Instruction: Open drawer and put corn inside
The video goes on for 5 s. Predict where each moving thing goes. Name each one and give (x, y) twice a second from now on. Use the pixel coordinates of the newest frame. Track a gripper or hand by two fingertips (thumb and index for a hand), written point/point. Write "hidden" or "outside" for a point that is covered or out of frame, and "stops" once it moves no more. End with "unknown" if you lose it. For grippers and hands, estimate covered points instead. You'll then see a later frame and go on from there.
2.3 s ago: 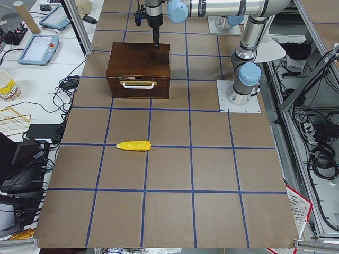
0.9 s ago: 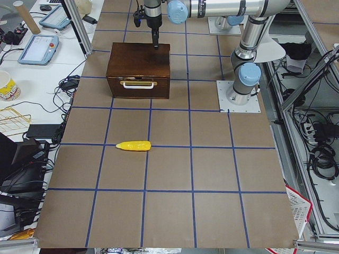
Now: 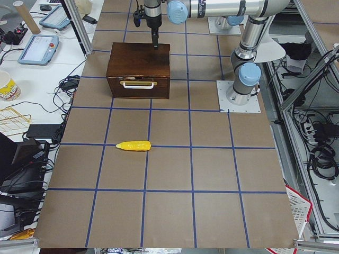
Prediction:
robot's left gripper: (156, 49)/(157, 38) (155, 52)/(155, 41) (149, 61)/(149, 49) (143, 83)/(146, 69) (142, 99)/(144, 83) (140, 102)/(141, 86) (141, 100)/(142, 85) (140, 97)/(141, 82) (138, 100)/(139, 85) (139, 101)/(140, 86) (140, 102)/(140, 87)

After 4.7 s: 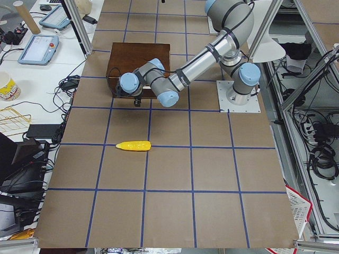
wooden drawer with white handle: (138, 85) (138, 85) (138, 85) (138, 86) (138, 87) (138, 89) (138, 91) (138, 92) stops
robot's left gripper: (140, 102)/(141, 87) (139, 103)/(140, 88) (138, 104)/(139, 89) (138, 106)/(139, 91) (138, 109)/(138, 94) (137, 111)/(138, 97) (137, 115)/(137, 100) (137, 117)/(138, 102) (138, 118)/(138, 103) (138, 119)/(138, 104) (139, 121)/(138, 106)

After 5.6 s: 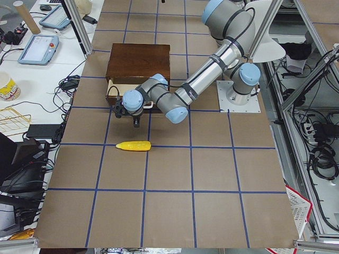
yellow corn cob: (134, 146) (134, 146) (134, 146) (134, 146) (134, 146) (134, 146) (134, 146) (134, 146) (133, 145) (129, 132) (126, 113)
robot's left gripper: (137, 122)/(138, 107) (137, 123)/(137, 108) (138, 124)/(138, 108) (137, 122)/(137, 106) (136, 125)/(136, 109) (135, 138)/(137, 123) (135, 149)/(138, 134) (136, 152)/(139, 138) (136, 149)/(138, 142) (130, 143)/(132, 137) (128, 117)/(129, 112)

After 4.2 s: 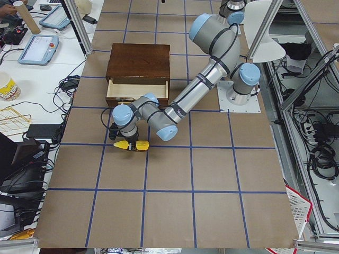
yellow corn cob: (132, 145) (128, 126) (125, 106) (127, 85) (130, 87) (134, 90) (134, 92) (134, 94) stops
human hand on the right: outside outside (38, 9)/(42, 6) (43, 11)/(49, 10) stops
robot's left gripper: (135, 148)/(136, 142) (129, 137)/(130, 131) (129, 107)/(130, 102) (131, 85)/(131, 81) (135, 88)/(135, 84) (138, 92)/(138, 88) (138, 94)/(138, 89) (136, 95)/(138, 81) (135, 81)/(136, 67) (138, 57)/(140, 45) (148, 46)/(149, 35)

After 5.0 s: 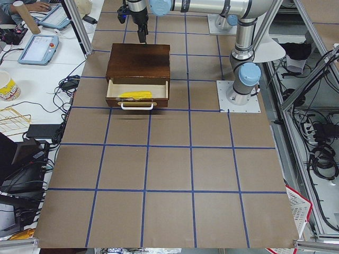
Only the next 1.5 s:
robot's left gripper: (148, 46)/(149, 35) (155, 45)/(157, 35) (159, 47)/(161, 36) (159, 47)/(161, 37)

